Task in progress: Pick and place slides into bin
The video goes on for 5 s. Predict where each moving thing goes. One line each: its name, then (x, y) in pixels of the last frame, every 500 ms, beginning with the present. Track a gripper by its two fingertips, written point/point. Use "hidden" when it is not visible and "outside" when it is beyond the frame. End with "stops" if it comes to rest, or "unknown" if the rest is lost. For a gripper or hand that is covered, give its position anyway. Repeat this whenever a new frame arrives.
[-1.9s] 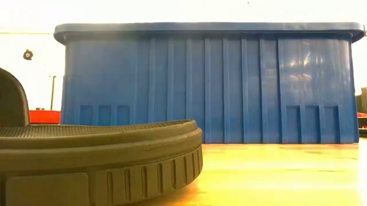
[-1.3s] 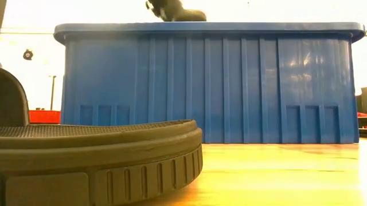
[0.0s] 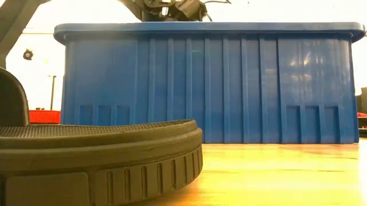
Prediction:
left gripper: (183, 72)/(186, 74) (181, 58)/(185, 63) (178, 45)/(183, 52) (175, 34)/(181, 43) outside outside outside outside outside outside outside

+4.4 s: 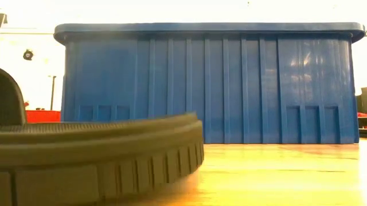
left gripper: outside outside outside outside (142, 78)/(145, 80) (149, 95)/(153, 97) (153, 107)/(157, 110) (151, 101)/(155, 104) (151, 112)/(157, 114) (149, 113)/(158, 118) (148, 112)/(158, 117)

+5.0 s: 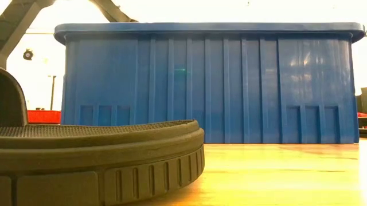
black slide sandal: (82, 156) (82, 156) (82, 156) (82, 156) (82, 156) (70, 130) (50, 86) (30, 43) hidden hidden hidden
left gripper: (148, 112)/(158, 117) (146, 89)/(157, 95) (163, 19)/(164, 27) outside outside outside outside outside outside outside outside

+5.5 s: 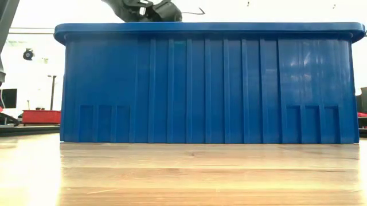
left gripper: (163, 70)/(167, 73) (163, 93)/(166, 96) (161, 93)/(169, 98) (162, 74)/(171, 82) (174, 38)/(181, 48) outside outside (68, 29)/(75, 33) (70, 37)/(78, 38) (72, 41)/(81, 40) (75, 44)/(84, 36)

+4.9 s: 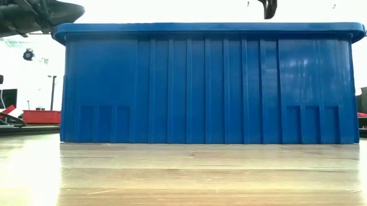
left gripper: (73, 42)/(81, 41) (79, 49)/(90, 19) (79, 49)/(90, 19) (79, 50)/(90, 21) (80, 58)/(90, 29) (81, 66)/(91, 38) stops
right gripper: (265, 18)/(270, 18) (259, 12)/(260, 19) (281, 16)/(286, 29) (287, 20)/(293, 35) stops

